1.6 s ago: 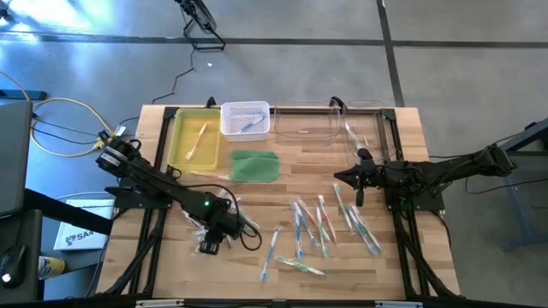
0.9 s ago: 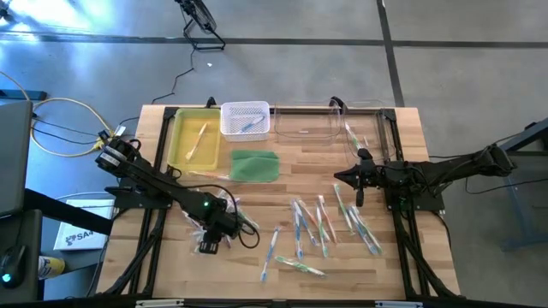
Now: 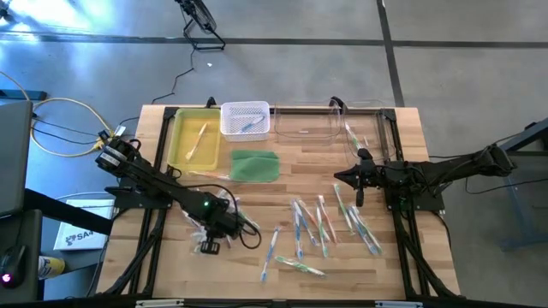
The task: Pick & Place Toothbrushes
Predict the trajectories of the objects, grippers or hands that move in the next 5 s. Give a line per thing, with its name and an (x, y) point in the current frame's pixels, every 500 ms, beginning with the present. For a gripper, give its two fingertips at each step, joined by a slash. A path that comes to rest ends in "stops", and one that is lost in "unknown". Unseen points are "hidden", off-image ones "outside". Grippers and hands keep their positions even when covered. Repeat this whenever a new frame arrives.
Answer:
blue wrapped toothbrush: (221, 220) (228, 221) (237, 214) (244, 193) (244, 161) (243, 123) (243, 116) (243, 117) (244, 121) (245, 126) (245, 127)
robot's left gripper: (221, 233)/(221, 233) (230, 230)/(230, 230) (235, 211)/(235, 211) (240, 192)/(240, 192) (245, 157)/(245, 157) (242, 116)/(242, 116) (246, 117)/(246, 117) (243, 113)/(243, 113) (242, 111)/(244, 115) (249, 105)/(252, 110) (261, 100)/(263, 106)

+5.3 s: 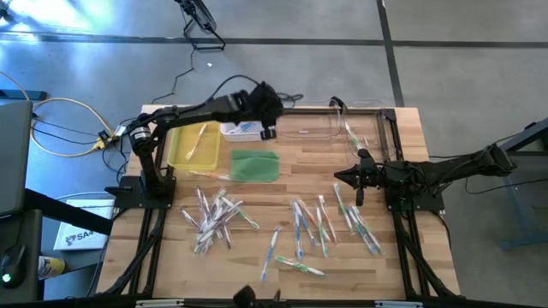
robot's left gripper: (277, 111)/(278, 117) (261, 129)/(262, 135) (241, 151)/(241, 159) (224, 166)/(224, 173) (224, 168)/(224, 175) (224, 172)/(223, 178) stops
robot's right gripper: (334, 175)/(334, 175) (334, 173)/(334, 173) (334, 169)/(334, 169) (334, 173)/(334, 173) (338, 155)/(338, 155) (334, 159)/(334, 158) (342, 180)/(342, 180) (340, 191)/(344, 189) (336, 200)/(342, 197) (337, 201)/(343, 197) (338, 200)/(339, 200)

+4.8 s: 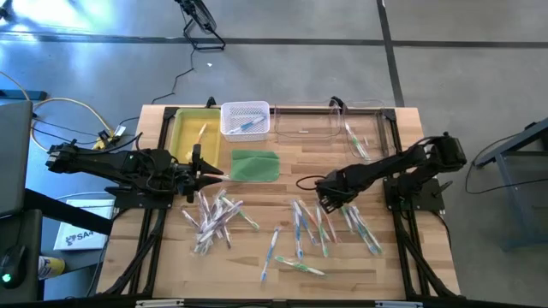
green wrapped toothbrush: (343, 208) (338, 193) (334, 177) (332, 163) (341, 153) (351, 142) (357, 138) stops
robot's left gripper: (224, 174)/(222, 180) (224, 174)/(222, 180) (224, 173)/(223, 180) (224, 173)/(223, 180) (224, 159)/(224, 167) (221, 147)/(223, 155) stops
robot's right gripper: (337, 201)/(342, 198) (337, 200)/(338, 200) (323, 186)/(323, 186) (328, 152)/(328, 152) (340, 124)/(340, 124) (354, 112)/(354, 112) (356, 117)/(356, 117) (358, 121)/(358, 121) (358, 123)/(358, 123) stops

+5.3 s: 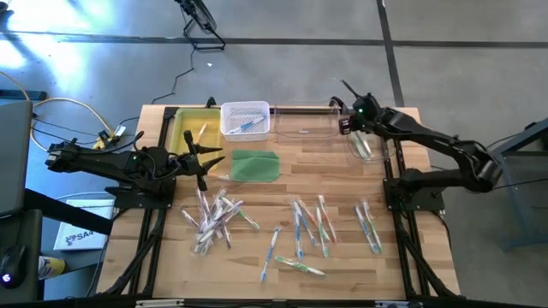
robot's left gripper: (223, 149)/(225, 156) (223, 149)/(225, 156) (224, 152)/(226, 159) (226, 159)/(227, 166) (235, 178)/(234, 184) (230, 186)/(230, 192) (229, 182)/(229, 188) (234, 175)/(234, 182) (233, 164)/(233, 171) (227, 161)/(227, 167) (224, 169)/(223, 175)
robot's right gripper: (351, 119)/(355, 118) (331, 118)/(332, 117) (317, 137)/(317, 137) (305, 142)/(305, 142) (297, 141)/(297, 141) stops

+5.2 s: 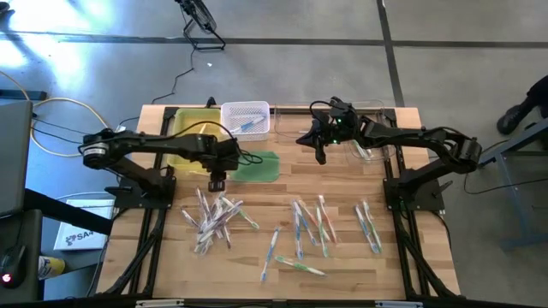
pink wrapped toothbrush: (211, 175) (211, 175) (211, 175) (211, 176) (211, 180) (210, 184) (213, 173) (214, 155) (206, 136) (199, 129) (196, 131)
orange wrapped toothbrush: (197, 141) (197, 141) (197, 141) (199, 141) (206, 143) (214, 145) stops
robot's left gripper: (224, 170)/(224, 176) (226, 170)/(225, 180) (225, 174)/(224, 183) (225, 176)/(225, 182) (226, 185)/(226, 185) (227, 190)/(227, 191) (228, 173)/(228, 173) (237, 156)/(237, 157) (228, 132)/(228, 132) (218, 107)/(218, 108) (210, 119)/(211, 120)

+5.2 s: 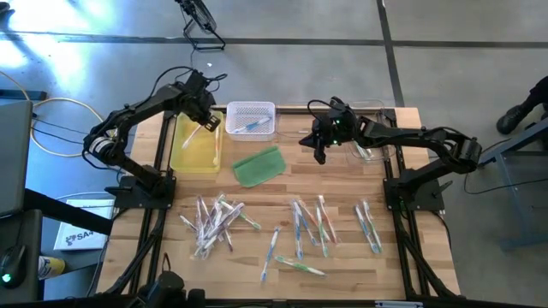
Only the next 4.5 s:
robot's left gripper: (207, 120)/(208, 120) (205, 123)/(205, 124) (205, 127)/(206, 127) (204, 125)/(207, 127) (206, 121)/(210, 123) (205, 119)/(209, 122) (210, 116)/(213, 120) (227, 116)/(228, 120) (233, 115)/(234, 120) (229, 137)/(230, 142)

